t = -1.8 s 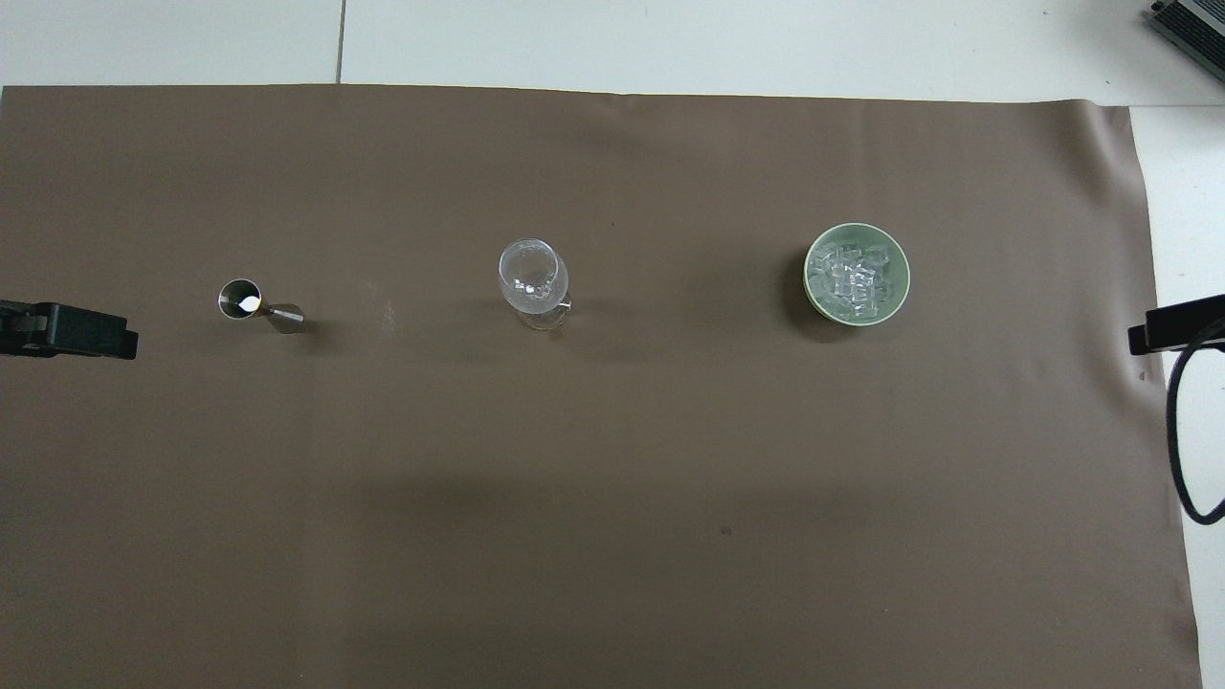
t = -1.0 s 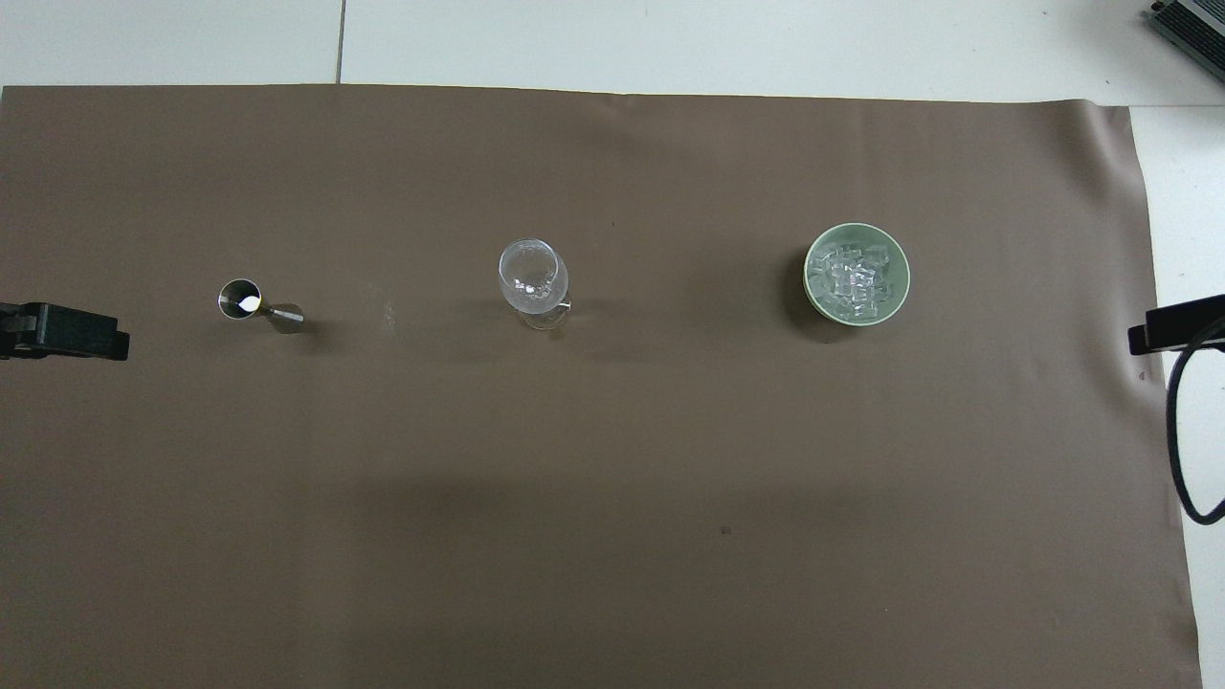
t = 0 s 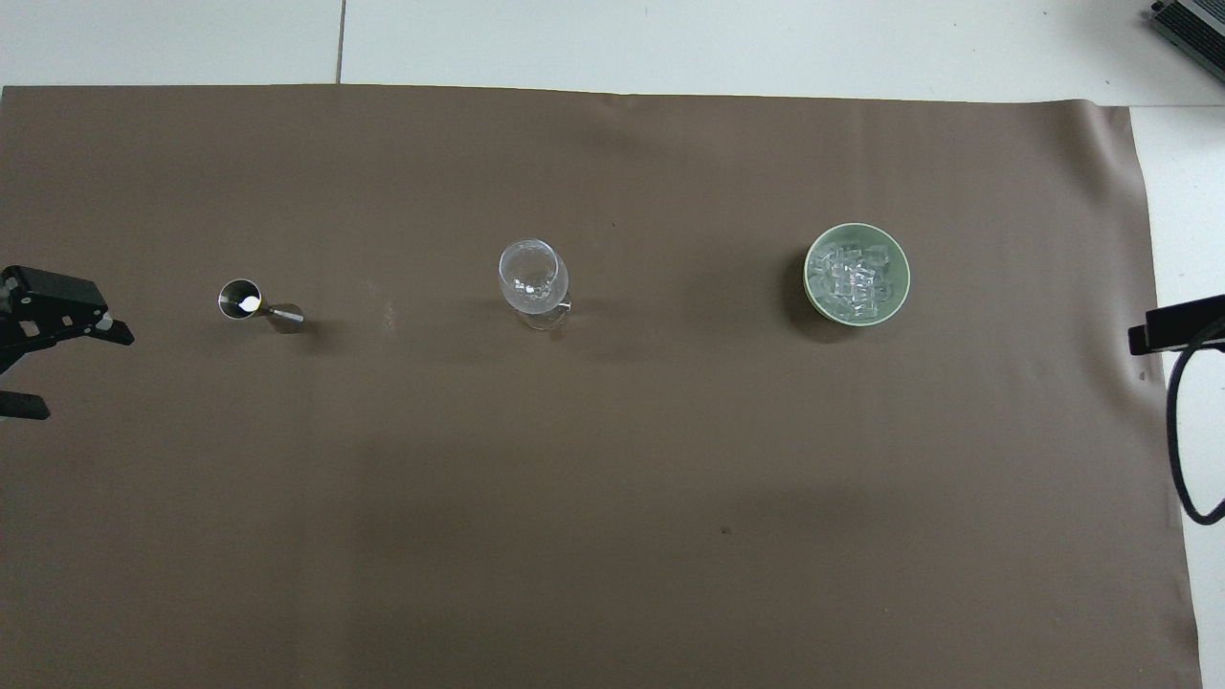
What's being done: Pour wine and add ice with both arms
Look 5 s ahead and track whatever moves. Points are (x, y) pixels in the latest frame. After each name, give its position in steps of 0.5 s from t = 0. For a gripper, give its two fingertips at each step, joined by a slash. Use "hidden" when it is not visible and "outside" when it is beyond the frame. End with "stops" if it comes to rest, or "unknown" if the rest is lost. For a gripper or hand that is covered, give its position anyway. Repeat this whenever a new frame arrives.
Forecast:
robot's left gripper: (119, 335)/(39, 403) (80, 315)/(46, 409) (89, 298)/(86, 392) (87, 293)/(102, 381) (109, 307)/(137, 380) (148, 325)/(180, 388) (165, 325)/(196, 388) (175, 316)/(208, 379) (175, 319)/(207, 382) (170, 334)/(201, 393) (198, 325)/(230, 382)

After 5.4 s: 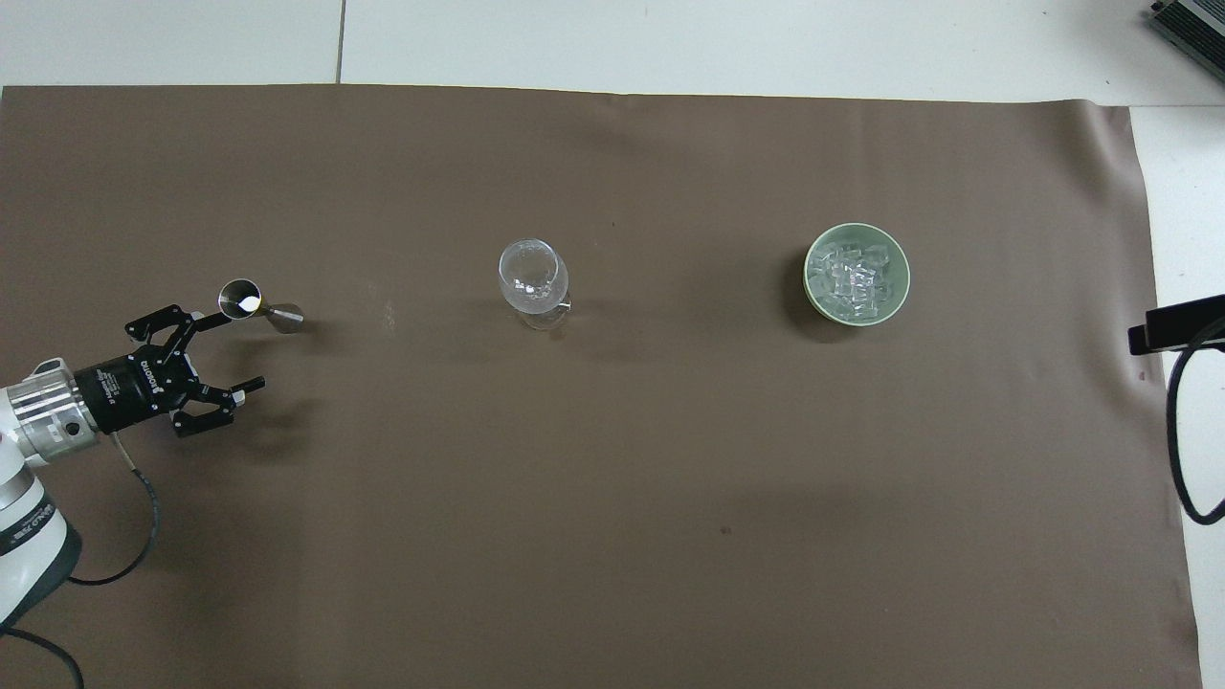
steel jigger: (262, 308) (262, 308) (262, 308) (262, 308) (262, 308) (262, 308) (262, 308) (262, 309) (263, 310) (269, 300) (280, 278)
robot's left gripper: (227, 315)/(259, 375) (238, 313)/(271, 368) (244, 297)/(279, 353) (251, 289)/(286, 344) (251, 286)/(285, 336) (256, 287)/(285, 329) (262, 290)/(285, 323) (268, 295)/(283, 317) (273, 299)/(281, 312) (272, 293)/(280, 305) (288, 267)/(298, 280)

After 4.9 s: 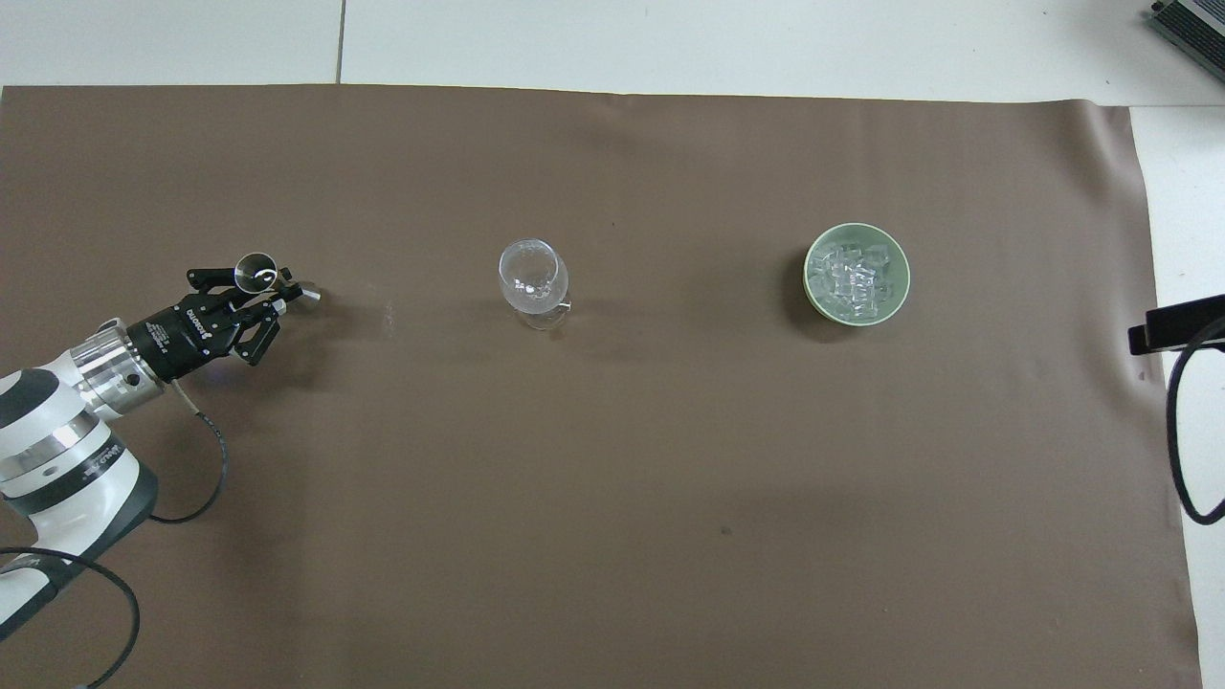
steel jigger: (278, 283) (310, 247) (348, 223) (383, 215) (415, 212) (433, 209) (452, 210) (462, 205) (467, 206) (472, 208) (477, 211)
robot's left gripper: (285, 273)/(294, 285) (311, 229)/(320, 243) (353, 211)/(363, 225) (402, 207)/(412, 222) (417, 199)/(427, 214) (438, 199)/(448, 215) (457, 199)/(467, 215) (466, 193)/(476, 210) (463, 189)/(472, 206) (476, 194)/(484, 212) (474, 193)/(481, 211)

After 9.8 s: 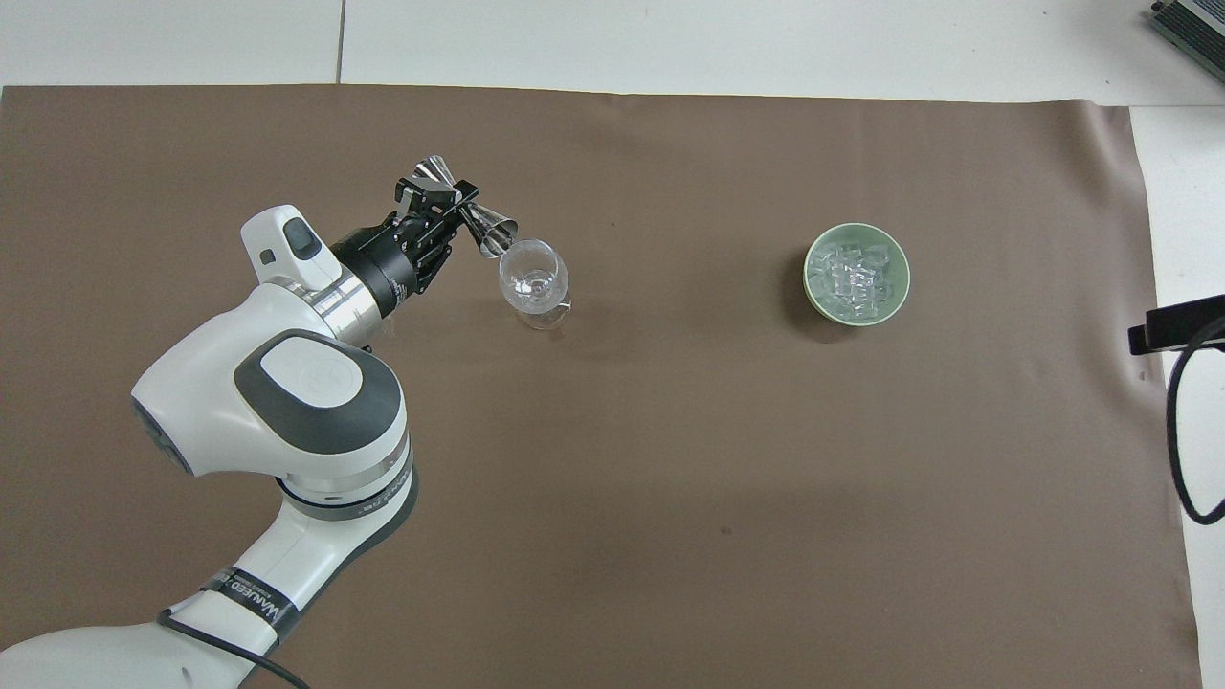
steel jigger: (469, 207) (469, 207) (469, 203) (467, 201) (465, 197) (467, 197) (467, 197) (471, 197) (469, 194) (466, 189) (452, 187)

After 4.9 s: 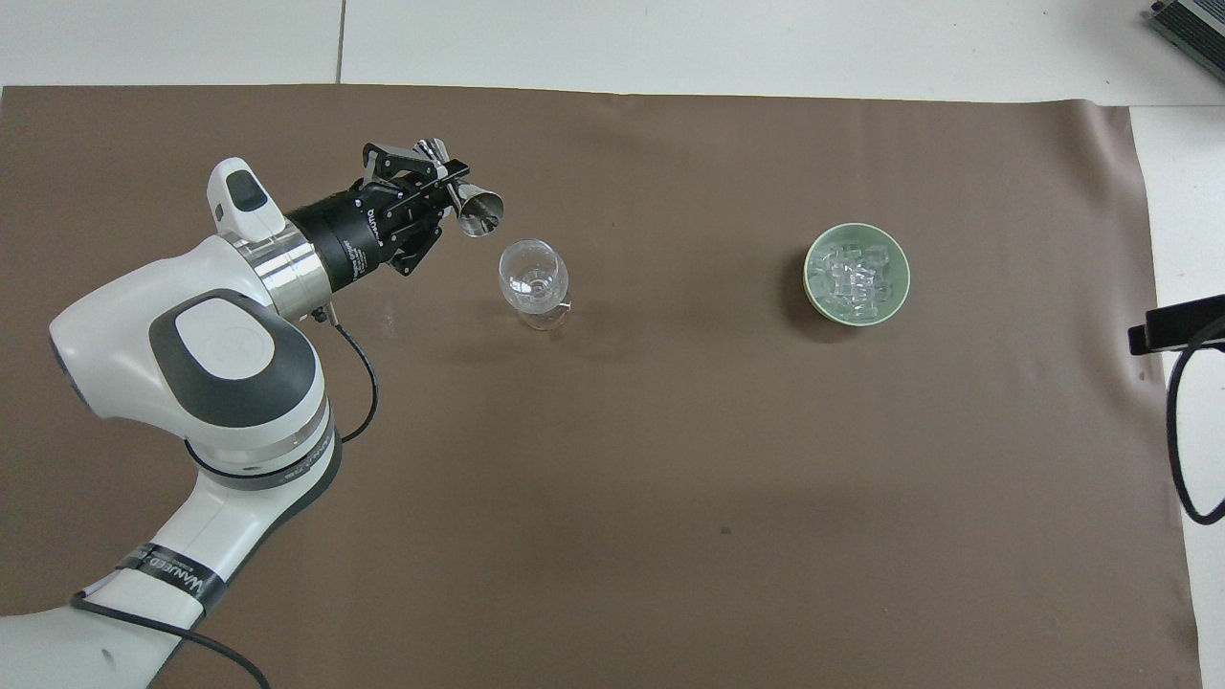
steel jigger: (459, 188) (430, 186) (361, 207) (312, 237) (287, 260) (277, 283) (269, 299) (264, 307) stops
robot's left gripper: (458, 163)/(460, 181) (428, 162)/(434, 182) (370, 188)/(376, 209) (324, 227)/(329, 246) (295, 253)/(299, 271) (287, 278)/(290, 294) (279, 294)/(282, 308) (276, 300)/(279, 314) stops
robot's right gripper: outside/(1139, 340) outside/(1139, 340) outside/(1139, 340) outside/(1139, 340) outside/(1139, 340) outside/(1139, 340) outside/(1141, 340) outside/(1141, 340) (1151, 324)/(1049, 326) (946, 296)/(871, 294) (919, 285)/(850, 280)

